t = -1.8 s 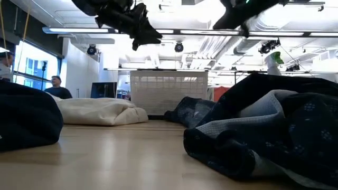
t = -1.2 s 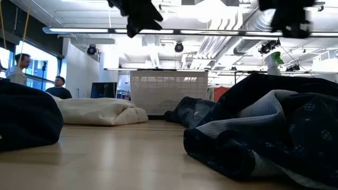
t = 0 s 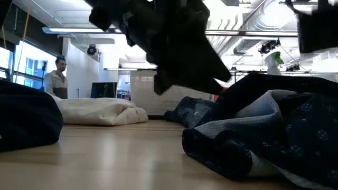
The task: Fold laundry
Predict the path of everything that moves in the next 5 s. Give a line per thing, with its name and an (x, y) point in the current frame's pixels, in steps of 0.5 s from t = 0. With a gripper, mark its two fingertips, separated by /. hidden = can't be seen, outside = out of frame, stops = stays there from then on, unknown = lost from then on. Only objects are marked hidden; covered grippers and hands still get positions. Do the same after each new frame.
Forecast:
navy patterned garment: (269, 128) (277, 106) (279, 111) (275, 121) (273, 128) (273, 130) stops
robot's left gripper: (224, 90)/(231, 80) (186, 1)/outside (196, 58)/(204, 37) (211, 42)/(221, 17) (232, 96)/(242, 86) (249, 37)/(249, 37) (249, 68)/(250, 65) (194, 102)/(198, 103) (241, 107)/(244, 108) (204, 110)/(205, 110) (268, 74)/(272, 74)

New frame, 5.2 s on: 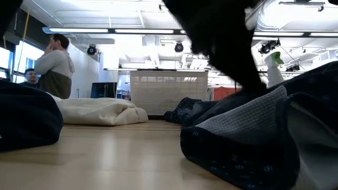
navy patterned garment: (273, 132) (269, 123) (265, 115) (265, 107) (270, 105) (275, 118) (281, 129) (288, 133) (288, 133) (288, 133) (284, 132)
robot's left gripper: (256, 91)/(262, 95) (220, 88)/(220, 88) outside (250, 10)/(250, 10) outside (181, 31)/(184, 12) (161, 30)/(163, 19) (116, 5)/outside outside outside (121, 5)/(123, 3)
robot's right gripper: outside outside outside (259, 45)/(256, 56) outside outside outside/(333, 23) outside (234, 48)/(236, 54) (195, 93)/(202, 98) (193, 104)/(194, 104)

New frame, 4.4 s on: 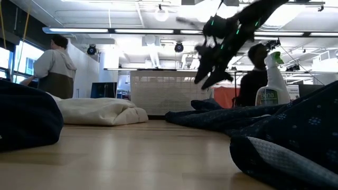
navy patterned garment: (288, 133) (288, 133) (270, 127) (275, 132) stops
robot's left gripper: outside (114, 3)/(116, 2) (133, 29)/(134, 29) (144, 33)/(145, 33) (145, 32)/(146, 31) (145, 32)/(146, 31) (143, 35)/(144, 34) (145, 33)/(145, 32) (146, 46)/(147, 44) (166, 76)/(166, 75) outside
robot's right gripper: (195, 83)/(202, 88) (197, 112)/(199, 115) (184, 77)/(185, 77) (191, 90)/(195, 91) (206, 100)/(212, 103) (209, 97)/(209, 97) (217, 110)/(217, 109) (217, 83)/(222, 84) (243, 76)/(246, 82) outside outside

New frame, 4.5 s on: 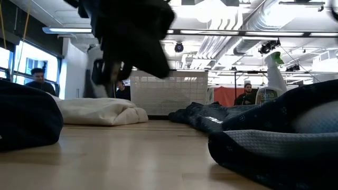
navy patterned garment: (276, 132) (275, 132) (275, 132) (275, 132) (275, 134) (278, 127) (278, 127) (277, 130) (278, 129) (279, 125) (277, 131)
robot's left gripper: (166, 76)/(166, 75) outside outside outside outside outside outside outside outside (240, 63)/(240, 63) (248, 68)/(254, 63)

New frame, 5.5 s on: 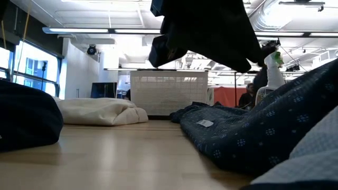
navy patterned garment: (277, 131) (279, 124) (288, 116) (264, 117) (265, 113) (266, 109) (267, 125) (269, 129) (282, 125) (281, 130) (280, 132)
robot's left gripper: (249, 70)/(257, 63) (246, 73)/(253, 67) (220, 148)/(226, 148) (219, 102)/(222, 102) outside outside outside outside outside outside outside
robot's right gripper: outside outside outside outside outside outside outside (316, 13)/(272, 56) outside outside outside

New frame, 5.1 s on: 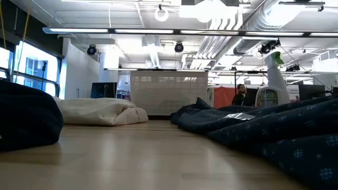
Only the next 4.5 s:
navy patterned garment: (280, 132) (278, 134) (275, 133) (252, 73) (238, 80) (224, 101) (219, 111) (220, 115) stops
robot's left gripper: outside outside outside outside outside (184, 61)/(184, 61) (181, 90)/(183, 89) (175, 67)/(178, 62) (182, 62)/(180, 57) (162, 68)/(158, 61)
robot's right gripper: outside outside outside outside outside (244, 65)/(244, 65) (239, 93)/(241, 93) (241, 72)/(248, 75) (255, 53)/(255, 64) (235, 43)/(240, 60)

